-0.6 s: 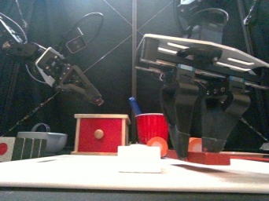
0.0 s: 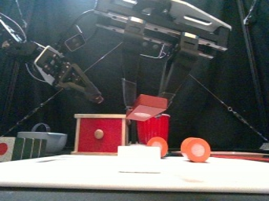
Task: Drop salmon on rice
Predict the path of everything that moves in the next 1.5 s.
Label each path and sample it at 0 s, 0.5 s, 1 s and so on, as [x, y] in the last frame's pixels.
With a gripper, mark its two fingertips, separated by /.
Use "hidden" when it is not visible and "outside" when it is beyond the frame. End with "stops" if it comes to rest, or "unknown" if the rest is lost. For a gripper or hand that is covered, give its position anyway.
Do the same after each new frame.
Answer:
red salmon block: [147, 108] [140, 121] [142, 133] [140, 138]
left gripper: [101, 102]/[98, 102] [96, 99]/[92, 99] stops
right gripper: [130, 114]/[161, 114] [123, 123]/[151, 128] [125, 136]/[153, 140] [123, 140]/[152, 145]

